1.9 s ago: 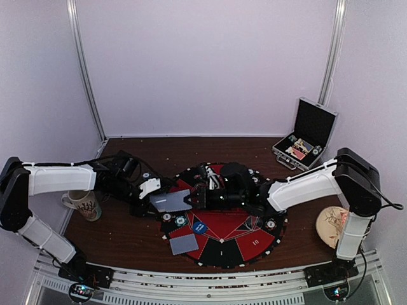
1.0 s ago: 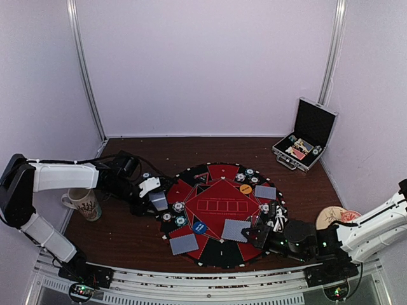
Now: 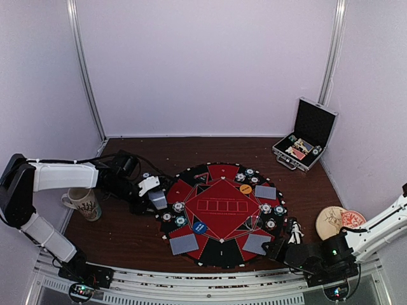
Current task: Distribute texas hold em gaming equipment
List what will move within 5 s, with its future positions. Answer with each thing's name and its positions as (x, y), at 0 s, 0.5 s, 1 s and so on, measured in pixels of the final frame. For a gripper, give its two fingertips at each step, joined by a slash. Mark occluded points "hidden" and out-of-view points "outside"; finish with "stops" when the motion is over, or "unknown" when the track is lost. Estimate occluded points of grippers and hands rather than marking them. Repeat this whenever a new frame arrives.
blue-backed playing card: (158, 199) (158, 199) (158, 199) (158, 199) (158, 200) (158, 201) (158, 202) (159, 202) (162, 201) (167, 200) (176, 201)
right gripper: (261, 245)/(262, 247) (254, 236)/(255, 241) (246, 227)/(248, 235) (232, 218)/(234, 228) (192, 209)/(194, 217) (158, 200)/(161, 207) (157, 199)/(159, 206) (159, 199)/(160, 204) (164, 199)/(165, 201) (171, 198)/(172, 200) (181, 199)/(181, 201)

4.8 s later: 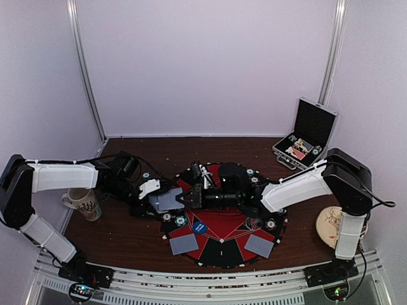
deck of blue-backed cards: (159, 203) (156, 196) (154, 195) (154, 195) (154, 195) (154, 195) (154, 195) (155, 197) (158, 200) (159, 204) (160, 205)
blue-backed playing card: (171, 200) (187, 205) (186, 231) (184, 239) (184, 242) stops
blue-backed playing card: (159, 203) (156, 196) (154, 194) (154, 194) (154, 194) (154, 194) (154, 194) (155, 196) (158, 199) (159, 203) (161, 202)
left gripper: (161, 194)/(158, 213) (158, 187)/(155, 207) (156, 186)/(154, 206) (156, 186)/(154, 206) (156, 186)/(154, 206) (156, 186)/(154, 206) (156, 186)/(154, 206) (158, 187)/(155, 207) (159, 190)/(157, 210) (161, 194)/(158, 214) (161, 194)/(159, 215)
right gripper: (176, 197)/(176, 199) (191, 203)/(192, 205) (190, 227)/(190, 229) (187, 235)/(188, 237) (188, 234)/(189, 237) (190, 230)/(192, 236) (185, 224)/(188, 230) (166, 209)/(169, 216) (158, 203)/(161, 209) (156, 202)/(158, 208) (162, 200)/(163, 202)

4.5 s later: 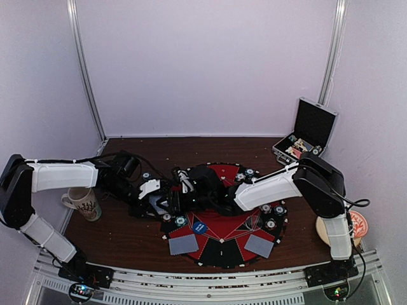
blue-backed playing card: (159, 203) (161, 202) (169, 198) (199, 190) (243, 181) (253, 185) (262, 190) (265, 192) (265, 193) (265, 193) hidden
right gripper: (156, 202)/(158, 208) (162, 200)/(163, 202) (172, 196)/(173, 198) (202, 189)/(203, 191) (245, 181)/(246, 183) (255, 186)/(256, 187) (265, 190)/(265, 192) (268, 191)/(269, 193) (273, 185)/(275, 191) (246, 181)/(249, 188) (189, 194)/(192, 201)

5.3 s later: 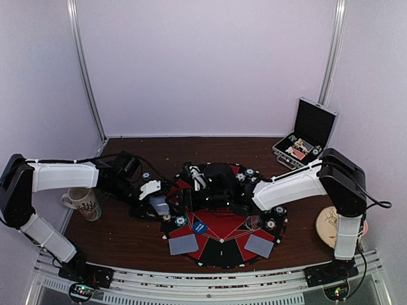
blue-backed playing card: (160, 204) (160, 204) (160, 204) (160, 204) (160, 204) (160, 204) (163, 203) (181, 204) (225, 216) (252, 227) (256, 236)
right gripper: (165, 200)/(168, 206) (159, 202)/(162, 208) (157, 203)/(159, 208) (160, 202)/(161, 206) (156, 203)/(159, 209) (157, 203)/(159, 208) (164, 202)/(164, 203) (182, 204)/(183, 206) (226, 216)/(227, 218) (252, 228)/(253, 230) (257, 237)/(258, 238)

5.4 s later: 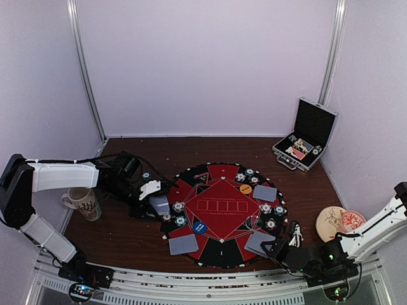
blue-backed playing card: (160, 204) (160, 204) (160, 204) (160, 204) (160, 204) (160, 204) (160, 204) (160, 204) (161, 203) (168, 198) (191, 187)
right gripper: (261, 243)/(261, 245) (259, 243)/(260, 245) (260, 245)/(262, 248) (253, 237)/(256, 245) (232, 214)/(235, 225) (206, 202)/(209, 212) (179, 202)/(182, 210) (155, 203)/(158, 208) (160, 201)/(161, 204) (169, 197)/(170, 198) (192, 189)/(193, 190)

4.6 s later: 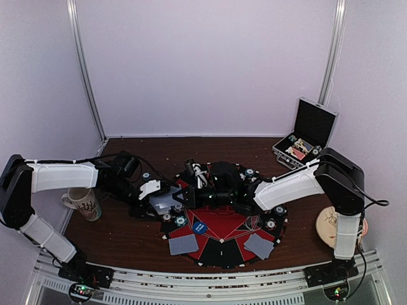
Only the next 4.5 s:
deck of blue-backed cards: (160, 205) (158, 201) (156, 198) stops
blue-backed playing card: (170, 197) (198, 183) hidden hidden hidden hidden hidden hidden hidden hidden
left gripper: (162, 194)/(159, 215) (159, 191)/(157, 212) (157, 188)/(155, 209) stops
right gripper: (172, 195)/(173, 197) (199, 186)/(201, 188) (210, 183)/(212, 183) (201, 192)/(203, 193) (195, 203)/(197, 204) (196, 207)/(198, 208) (196, 209)/(198, 210) (196, 209)/(200, 210) stops

